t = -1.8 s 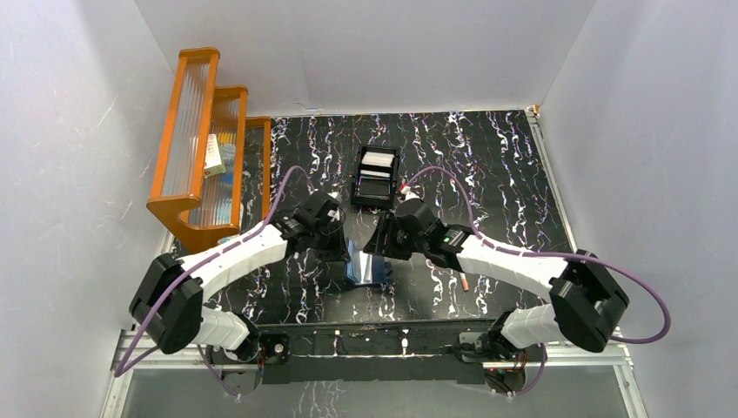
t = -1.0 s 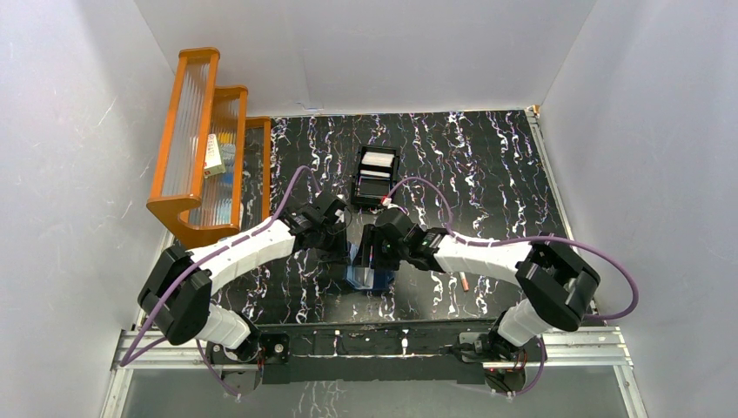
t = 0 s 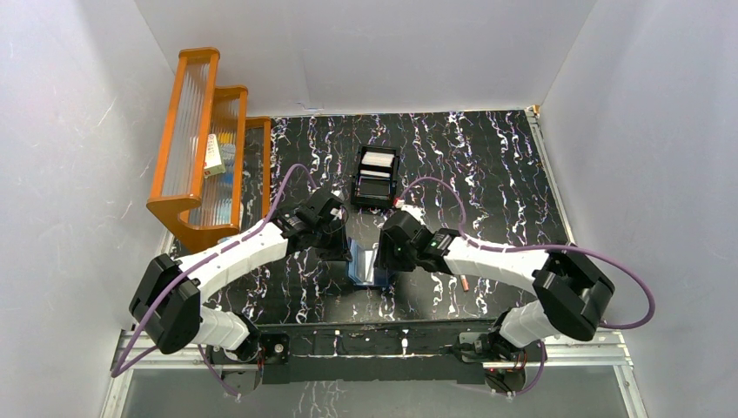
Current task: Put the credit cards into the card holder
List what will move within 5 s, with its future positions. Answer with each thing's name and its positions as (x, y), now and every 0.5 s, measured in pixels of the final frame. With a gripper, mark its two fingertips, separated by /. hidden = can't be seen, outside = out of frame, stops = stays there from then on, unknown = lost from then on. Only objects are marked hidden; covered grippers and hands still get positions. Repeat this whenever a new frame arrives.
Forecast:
robot's left gripper: (349, 258)/(351, 258) (350, 259)/(351, 258) (348, 261)/(350, 261) (346, 269)/(349, 269) (343, 272)/(350, 271) stops
robot's right gripper: (375, 265)/(388, 266) (355, 262)/(372, 264) (358, 264)/(374, 266) (382, 264)/(399, 265) (392, 202)/(410, 200) (384, 182)/(397, 170) (377, 174)/(385, 160) (377, 180)/(383, 163) (379, 171)/(384, 157) stops

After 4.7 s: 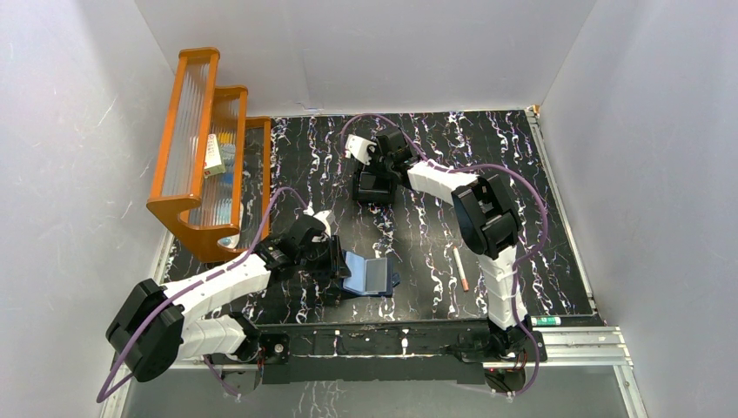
black credit card: hidden hidden hidden (373, 168) (374, 175) (379, 226) (375, 254) (376, 261) (371, 260) (368, 263) (366, 263)
robot's left gripper: (342, 274)/(350, 273) (342, 275)/(349, 274) (342, 275)/(349, 274) (342, 275)/(349, 274) (346, 273)/(347, 273) (353, 263)/(354, 263) (351, 267)/(358, 264) (344, 275)/(346, 274) stops
robot's right gripper: (380, 166)/(384, 156) (380, 165)/(384, 156) (379, 160)/(382, 153) (380, 156)/(380, 156) (380, 158)/(380, 158) (383, 194)/(383, 194) (381, 246)/(381, 246) (381, 262)/(381, 262) (378, 261)/(378, 261) stops

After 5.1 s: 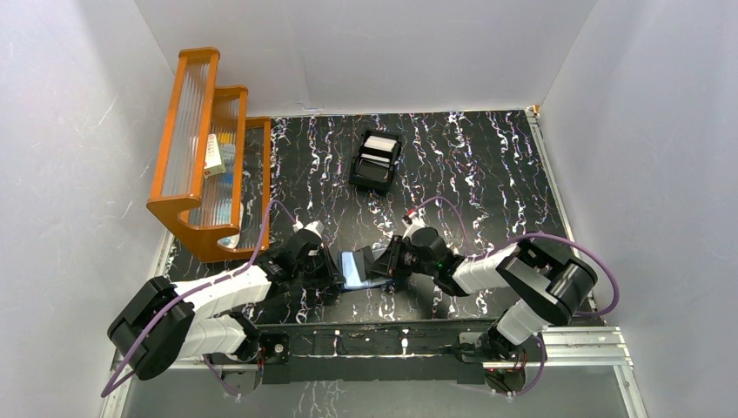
robot's right gripper: (370, 266)/(371, 267) (371, 272)/(372, 272) (363, 272)/(372, 274) (369, 268)/(381, 270) (362, 265)/(374, 267) (357, 266)/(366, 267) (362, 258)/(373, 258) (376, 174)/(388, 170) (376, 171)/(384, 161) (378, 162)/(382, 154) (378, 155)/(384, 145)

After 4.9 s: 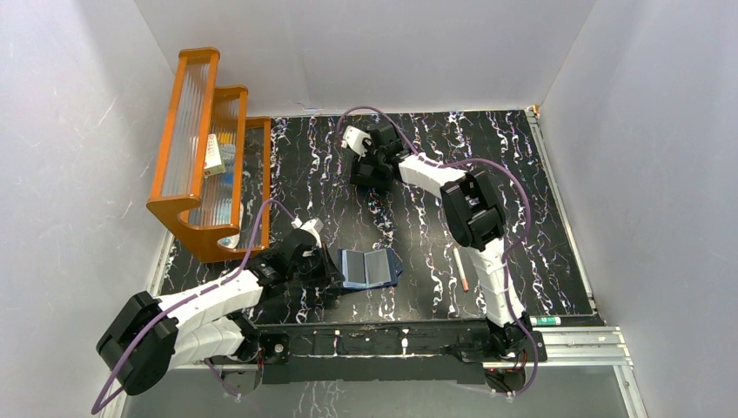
black card box: (376, 159) (377, 155) (377, 154) (378, 151) (378, 147) stops
black credit card: hidden hidden hidden hidden hidden (378, 149) (378, 162) (367, 205) (370, 215) (369, 220) (358, 234)
robot's left gripper: (342, 277)/(344, 277) (342, 277)/(344, 277) (342, 277)/(344, 277) (342, 278)/(344, 278) (342, 278)/(343, 278) (340, 277)/(344, 276) (334, 259)/(347, 256) (345, 233)/(361, 226) (351, 223)/(365, 216) (362, 218)/(363, 218) (351, 239)/(352, 238)
robot's right gripper: (379, 159)/(383, 152) (380, 149)/(388, 137) (381, 146)/(386, 139) (384, 144)/(387, 140) (385, 141)/(385, 141) (385, 131)/(385, 131) (388, 161)/(388, 161) (376, 210)/(376, 210) (379, 217)/(379, 217) (377, 225)/(377, 225) (376, 238)/(387, 241)

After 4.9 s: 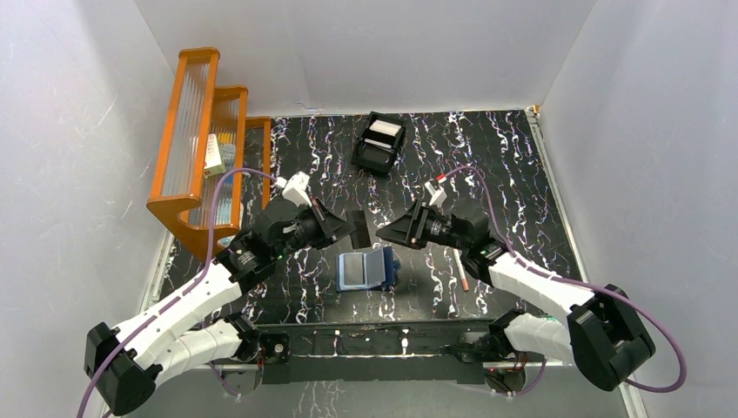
black credit card: (359, 229) (355, 257) (357, 267) stops
robot's left gripper: (353, 225)/(354, 225) (352, 253)/(353, 253) (356, 262)/(356, 262) (356, 264)/(357, 264) (357, 265)/(358, 265) (355, 265)/(356, 264) (358, 261)/(359, 261) (356, 266)/(357, 266) stops
robot's right gripper: (376, 232)/(381, 235) (375, 253)/(387, 253) (388, 265)/(390, 265) stops

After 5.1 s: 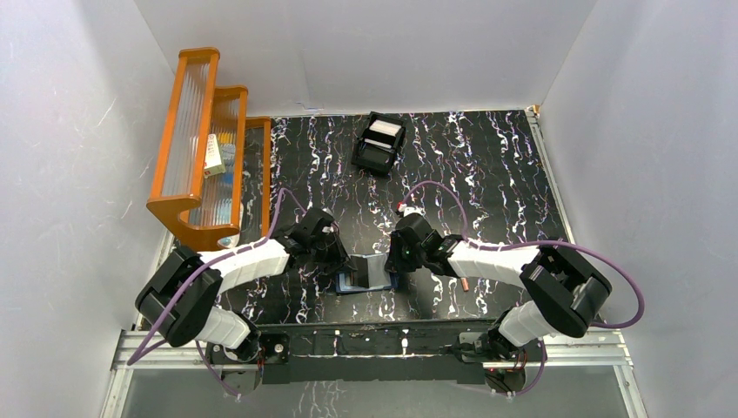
robot's left gripper: (353, 268)/(354, 267) (357, 267)/(358, 267) (357, 265)/(358, 264) (353, 266)/(359, 262) (348, 266)/(358, 261) (345, 266)/(355, 262) (358, 268)/(367, 265) (363, 267)/(370, 264) (350, 258)/(364, 254) (327, 265)/(341, 259) (341, 269)/(351, 265)

